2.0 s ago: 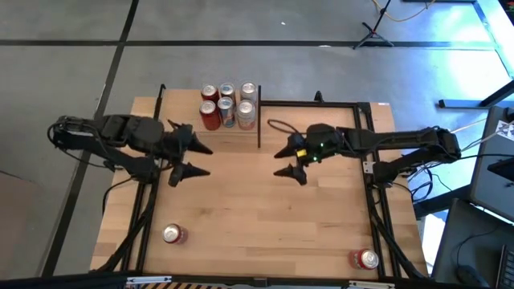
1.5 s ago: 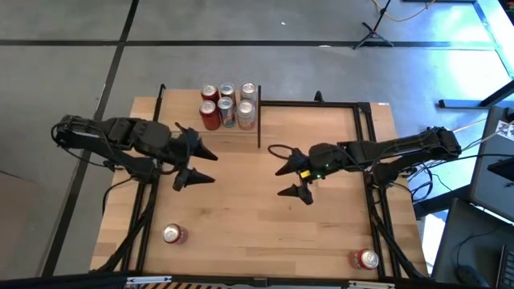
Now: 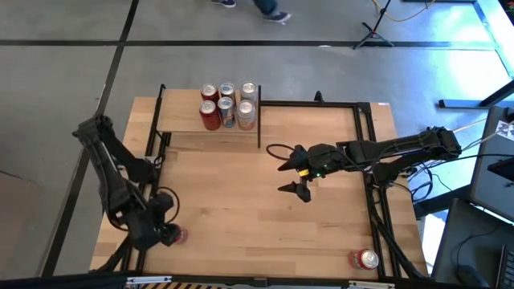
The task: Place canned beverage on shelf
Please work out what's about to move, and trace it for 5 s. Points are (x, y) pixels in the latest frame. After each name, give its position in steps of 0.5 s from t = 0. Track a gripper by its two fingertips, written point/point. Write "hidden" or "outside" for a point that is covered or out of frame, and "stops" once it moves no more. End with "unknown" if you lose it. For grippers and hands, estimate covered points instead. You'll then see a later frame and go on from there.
red soda can: (175, 234) (175, 234) (175, 234) (175, 234) (176, 233) (181, 229) (198, 184) (198, 146) (192, 129) (189, 116) (192, 109)
robot's left gripper: (157, 225)/(174, 237) (159, 229)/(179, 237) (160, 229)/(180, 239) (162, 226)/(180, 237) (165, 227)/(180, 239) (174, 222)/(183, 234) (193, 177)/(199, 191) (191, 137)/(195, 151) (184, 120)/(190, 133) (184, 106)/(191, 116) (188, 100)/(193, 110)
robot's right gripper: (278, 188)/(278, 171) (279, 189)/(279, 171) (280, 189)/(281, 171) (280, 189)/(280, 171) (280, 189)/(280, 171) (280, 189)/(280, 171) (279, 185)/(279, 167) (276, 151)/(279, 136) (284, 126)/(289, 113) (293, 127)/(295, 113) (294, 134)/(295, 120)

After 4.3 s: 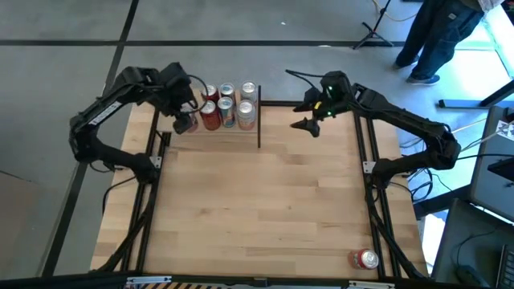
red soda can: (188, 119) (191, 111) (194, 105) stops
robot's left gripper: (182, 111)/(189, 123) (186, 101)/(192, 112) (190, 96)/(194, 107) (191, 93)/(195, 103) (189, 92)/(195, 107) (183, 89)/(190, 105) (183, 89)/(190, 107) (191, 91)/(197, 109) (207, 114)/(205, 133) (231, 140)/(230, 160) (252, 175)/(253, 195)
robot's right gripper: (291, 126)/(294, 112) (294, 134)/(295, 120) (293, 134)/(294, 120) (292, 133)/(293, 119) (292, 132)/(293, 118) (292, 131)/(293, 118) (292, 131)/(293, 118) (287, 128)/(291, 117) (299, 168)/(304, 156) (332, 222)/(334, 203) (358, 249)/(359, 228)

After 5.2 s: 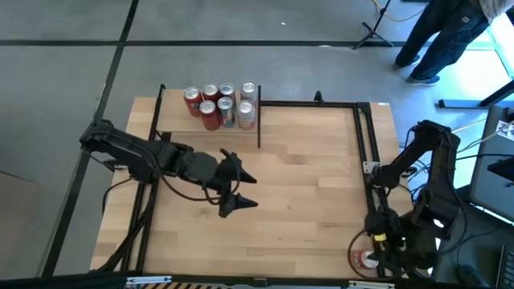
red soda can: (363, 259) (363, 259) (363, 259) (363, 259) hidden hidden hidden hidden hidden hidden (258, 197)
robot's left gripper: (256, 182)/(257, 203) (259, 184)/(262, 205) (259, 184)/(262, 204) (259, 183)/(262, 204) (250, 186)/(250, 207) (217, 188)/(211, 210) (203, 188)/(199, 208) (204, 185)/(200, 205) (204, 185)/(201, 205) (219, 186)/(216, 207) (252, 184)/(255, 203)
robot's right gripper: (368, 258)/(369, 237) (375, 266)/(373, 242) (370, 271)/(370, 248) (364, 267)/(366, 246) (350, 256)/(349, 239) (298, 220)/(297, 203) (262, 196)/(261, 180) (260, 201)/(258, 187) (254, 205)/(252, 185) (269, 200)/(269, 181) (306, 207)/(309, 189)

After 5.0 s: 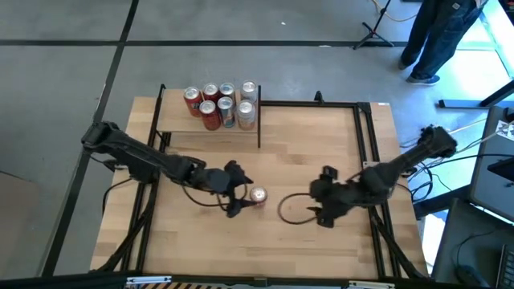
red soda can: (258, 197) (258, 197) (258, 197) (257, 196) (234, 176) (215, 146) (192, 129) (188, 118) (189, 113) stops
robot's left gripper: (252, 184)/(255, 203) (258, 185)/(265, 202) (259, 184)/(267, 199) (259, 186)/(265, 197) (234, 165)/(240, 175) (211, 131)/(219, 141) (187, 116)/(197, 124) (185, 106)/(197, 112) (183, 101)/(195, 106) (185, 101)/(196, 105) (185, 101)/(198, 108)
robot's right gripper: (306, 207)/(309, 189) (321, 210)/(324, 192) (322, 210)/(324, 192) (322, 209)/(323, 191) (315, 197)/(318, 179) (308, 164)/(316, 150) (305, 152)/(310, 137) (305, 144)/(309, 129) stops

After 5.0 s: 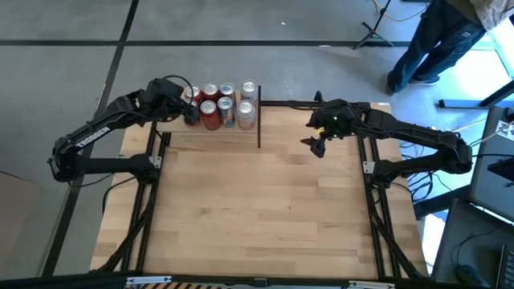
robot's left gripper: (185, 101)/(199, 108) (187, 102)/(200, 108) (186, 103)/(199, 110) (195, 102)/(202, 109) (210, 132)/(209, 135) (211, 149)/(211, 150) (217, 157)/(217, 158) (212, 159)/(212, 160) (206, 159)/(206, 160) stops
robot's right gripper: (301, 141)/(306, 127) (301, 141)/(306, 127) (301, 141)/(306, 127) (298, 135)/(304, 121) (293, 122)/(294, 119) (312, 131)/(313, 129) (330, 137)/(330, 136) (326, 147)/(327, 145) (322, 150)/(322, 149) (320, 153)/(320, 152) (319, 155)/(319, 154)

